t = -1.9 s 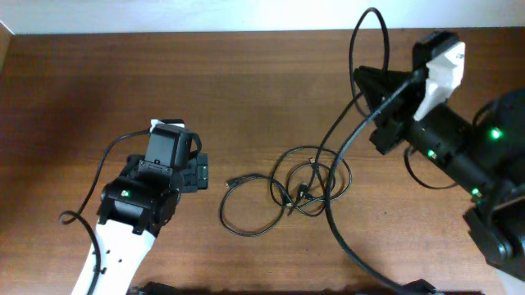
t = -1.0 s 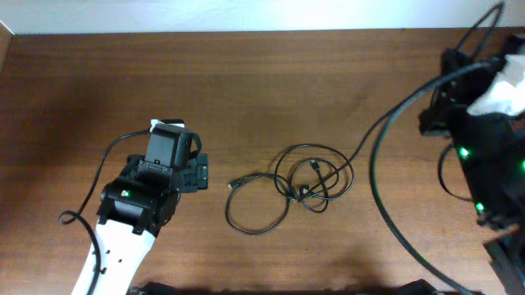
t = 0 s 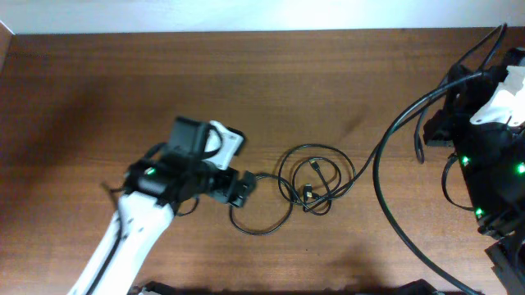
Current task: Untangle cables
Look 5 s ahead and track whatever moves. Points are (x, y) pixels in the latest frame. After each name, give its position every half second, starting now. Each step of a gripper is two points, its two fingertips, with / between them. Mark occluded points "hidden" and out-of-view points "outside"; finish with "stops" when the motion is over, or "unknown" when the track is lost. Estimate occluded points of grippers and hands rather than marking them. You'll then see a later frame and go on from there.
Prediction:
long black cable: (386, 135) (386, 133) (386, 134) (386, 135) (386, 135) (391, 132) (401, 128) (410, 123) (397, 135) (383, 134) (389, 129)
coiled black cable: (316, 172) (317, 172) (317, 173) (317, 173) (317, 171) (315, 168) (311, 163) (307, 159) stops
robot's left gripper: (219, 169)/(255, 186) (258, 202)/(288, 217) (260, 207)/(297, 209) (267, 223)/(301, 200) (277, 232)/(303, 212) (285, 214)/(305, 197) (278, 199)/(289, 187) (254, 181)/(263, 169) (235, 179)/(243, 164) (230, 182)/(246, 162) (221, 191)/(246, 164)
robot's right gripper: (455, 69)/(455, 69) (454, 71)/(454, 71) (453, 73)/(453, 73) (452, 74)/(452, 74) (452, 74)/(452, 74) (452, 74)/(452, 74) (451, 75)/(451, 75) (449, 79)/(449, 79) (443, 80)/(443, 80) (394, 96)/(394, 96) (441, 84)/(441, 84)

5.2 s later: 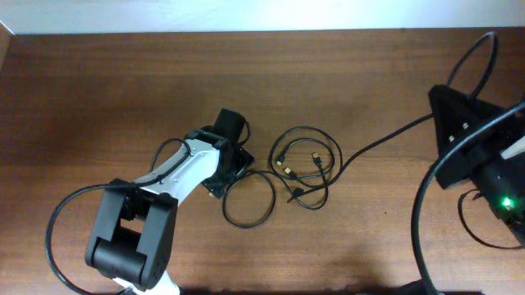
long black cable: (394, 131) (375, 137) (356, 142) (359, 137) (406, 123) (440, 115) (453, 117) (466, 118) (469, 115) (470, 121) (475, 133)
robot's left gripper: (222, 189)/(244, 166) (226, 189)/(245, 167) (244, 189)/(265, 167) (243, 188)/(267, 163) (240, 192)/(266, 165) stops
robot's right gripper: (432, 89)/(432, 89) (386, 119)/(386, 119) (366, 109)/(366, 109) (371, 98)/(371, 98) (464, 40)/(465, 41) (517, 32)/(517, 32) outside outside outside outside outside

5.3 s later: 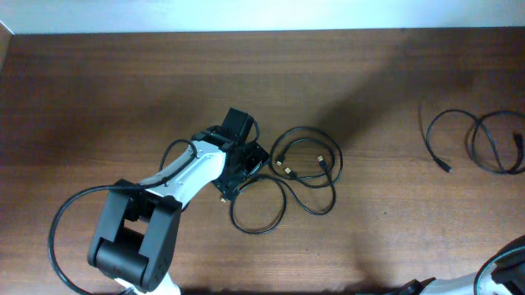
coiled black cable: (305, 157) (305, 157) (305, 157) (305, 157) (305, 157) (305, 157) (305, 157) (305, 160) (327, 141) (366, 108) (391, 86)
robot's left gripper: (240, 191)/(265, 164) (240, 191)/(265, 164) (240, 191)/(265, 164) (239, 193)/(269, 171) (194, 159)/(238, 155) (188, 162)/(233, 161) stops
robot's right gripper: outside (501, 81)/outside (395, 99)/(428, 107) (343, 125)/(378, 123) (333, 151)/(367, 148) (325, 172)/(353, 171) (321, 171)/(346, 172) (331, 176)/(331, 176) (337, 126)/(337, 126) (361, 75)/(361, 75) (392, 52)/(392, 52)

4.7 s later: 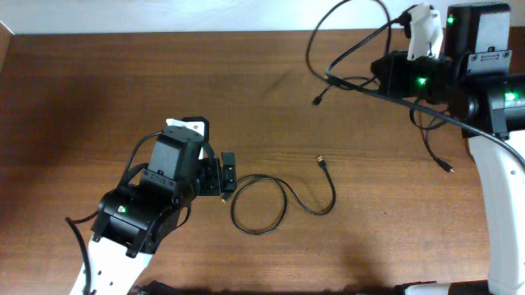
coiled black cable: (381, 94) (398, 80) (472, 84) (474, 84) (491, 86) (487, 91) stops
robot's right gripper: (375, 65)/(375, 65) (408, 54)/(408, 54) (486, 56)/(486, 57) (490, 62)/(490, 62) (518, 65)/(519, 66) (492, 74)/(510, 88) (474, 68)/(501, 92) (507, 53)/outside (413, 110)/(454, 108) (341, 136)/(371, 125) (314, 172)/(342, 158)

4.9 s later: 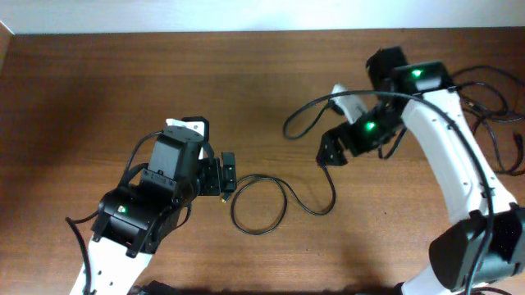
black cable with gold plugs: (279, 197) (279, 197) (279, 197) (279, 198) (291, 173) (310, 130) (328, 87) (353, 91) (378, 96) (388, 98) (388, 98)
robot's right gripper: (318, 163)/(346, 150) (299, 198)/(322, 182) (291, 215)/(308, 199) (296, 211)/(296, 210) (298, 202)/(298, 202) (322, 140)/(322, 140) (333, 83)/(333, 83) (384, 71)/(385, 71) (402, 70)/(406, 72) (381, 75)/(410, 87) (378, 94)/(411, 100)

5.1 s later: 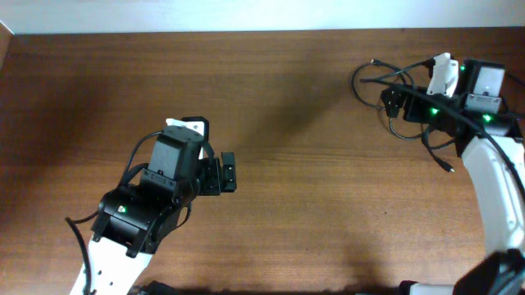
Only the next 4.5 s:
robot's left gripper: (188, 162)/(233, 161) (188, 162)/(233, 161) (188, 162)/(233, 161) (188, 162)/(233, 161) (188, 162)/(233, 161) (187, 162)/(232, 161) (183, 166)/(229, 165) (173, 182)/(216, 181) (173, 180)/(214, 181) (183, 172)/(220, 178)
robot's right gripper: (383, 95)/(419, 99) (380, 110)/(419, 111) stops

